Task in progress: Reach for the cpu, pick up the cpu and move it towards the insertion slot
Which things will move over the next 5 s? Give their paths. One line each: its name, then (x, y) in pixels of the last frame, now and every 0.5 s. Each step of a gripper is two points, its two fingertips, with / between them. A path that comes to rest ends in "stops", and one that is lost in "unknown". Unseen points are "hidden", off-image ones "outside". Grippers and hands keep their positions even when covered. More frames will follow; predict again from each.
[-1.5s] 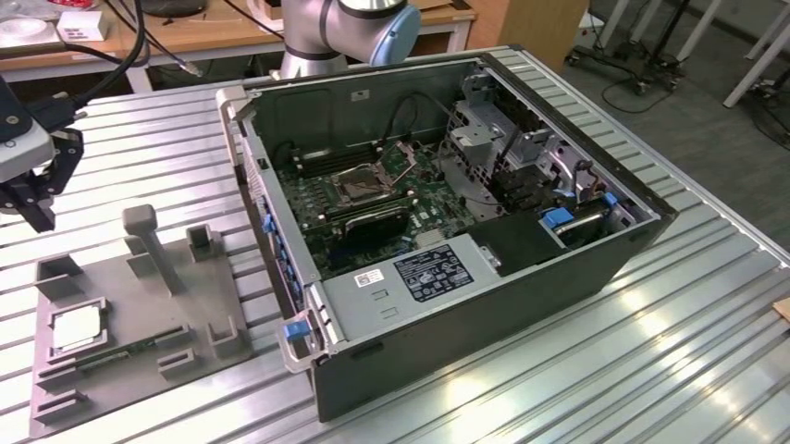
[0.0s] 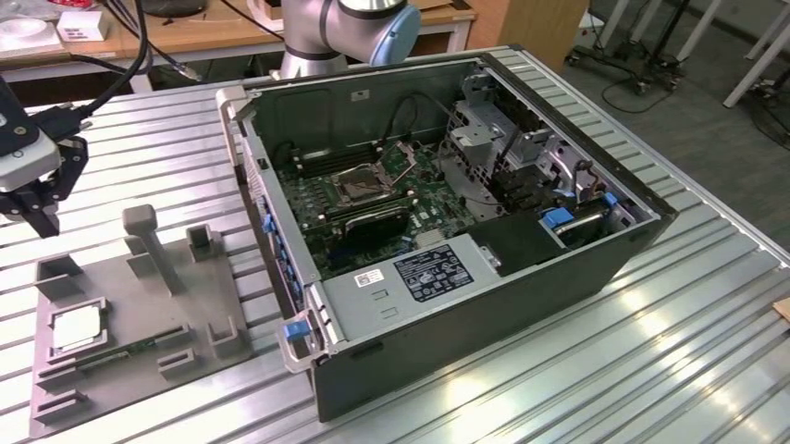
gripper: (70, 249)/(69, 249) (72, 251)/(71, 251) (72, 252)/(72, 252) (72, 252)/(72, 252) (72, 255)/(72, 255) (73, 259)/(73, 259) (73, 262)/(73, 262) stops

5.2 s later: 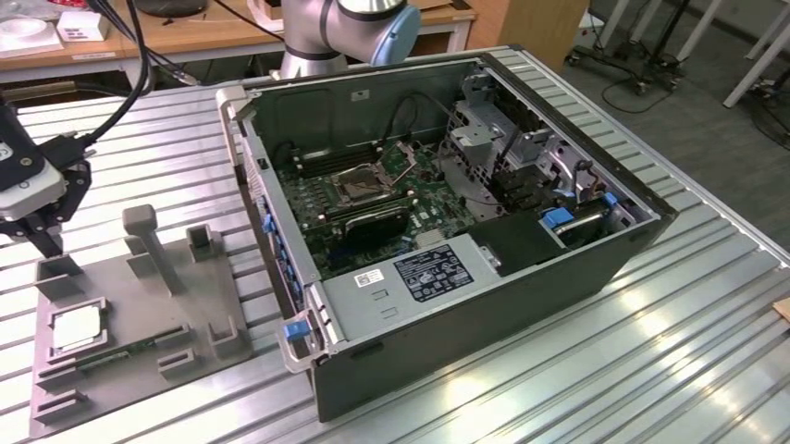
gripper: (74, 267)/(74, 267) (75, 269)/(75, 269) (76, 272)/(76, 272) (77, 273)/(76, 273) (77, 274)/(77, 274) (79, 276)/(79, 276) (79, 278)/(78, 278) (75, 282)/(75, 282) stops

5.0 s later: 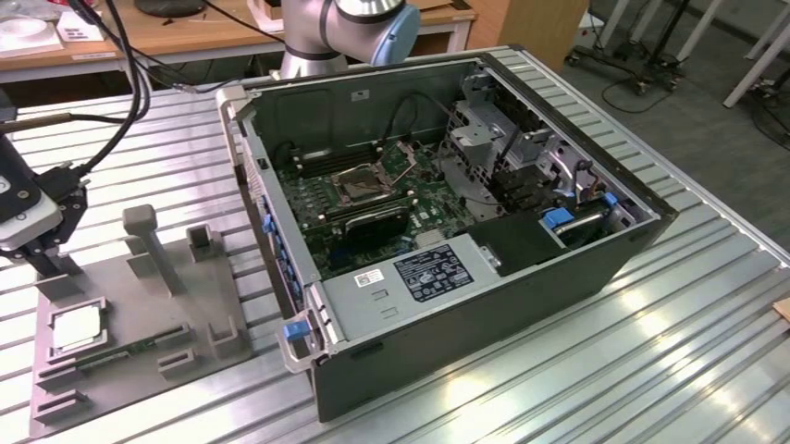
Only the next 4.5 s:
gripper: (73, 285)/(72, 285) (74, 286)/(74, 286) (74, 289)/(74, 289) (72, 293)/(72, 293) (71, 295)/(70, 295) (70, 296)/(70, 296) (70, 296)/(70, 296) (70, 297)/(70, 297) (68, 301)/(68, 301) (69, 308)/(69, 308)

